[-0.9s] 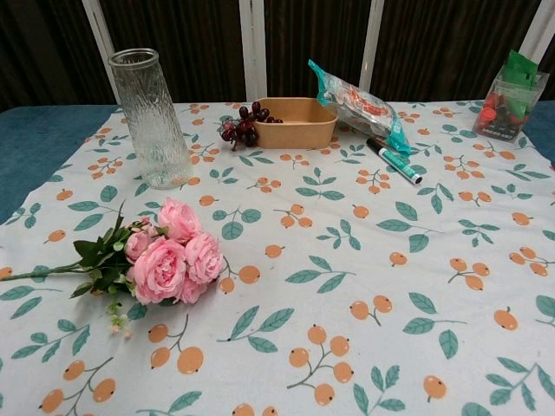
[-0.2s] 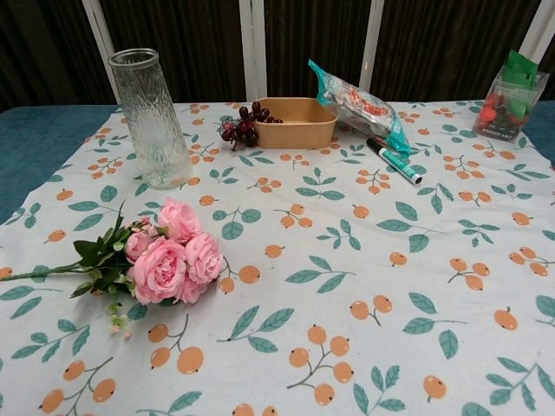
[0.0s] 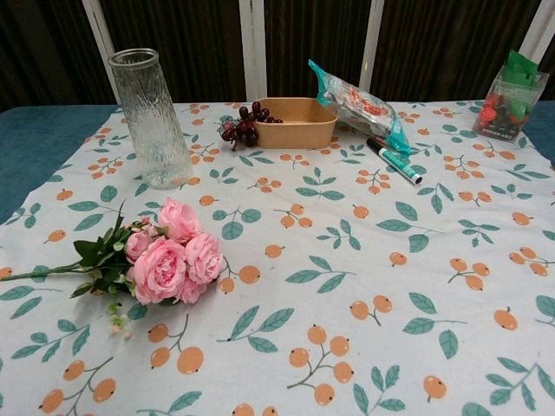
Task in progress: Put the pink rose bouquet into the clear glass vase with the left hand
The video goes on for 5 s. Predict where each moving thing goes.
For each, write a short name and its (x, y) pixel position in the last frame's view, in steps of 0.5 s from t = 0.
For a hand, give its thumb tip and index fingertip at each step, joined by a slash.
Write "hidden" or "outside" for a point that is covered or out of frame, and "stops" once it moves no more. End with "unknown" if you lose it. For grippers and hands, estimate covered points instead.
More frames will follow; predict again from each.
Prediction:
pink rose bouquet: (144, 260) (144, 260) (144, 260) (149, 256) (146, 216) (109, 45) (84, 4) (87, 3) (108, 2) (141, 5) (137, 16)
left robot hand: outside (40, 286)/(75, 178) (139, 305)/(162, 204) (152, 279)/(168, 217) (148, 236)/(164, 180) outside outside outside outside outside outside

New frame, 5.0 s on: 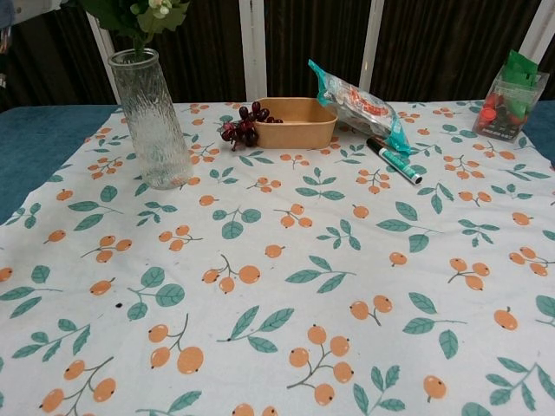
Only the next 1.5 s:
pink rose bouquet: (137, 16) (123, 35) (101, 43) (101, 40)

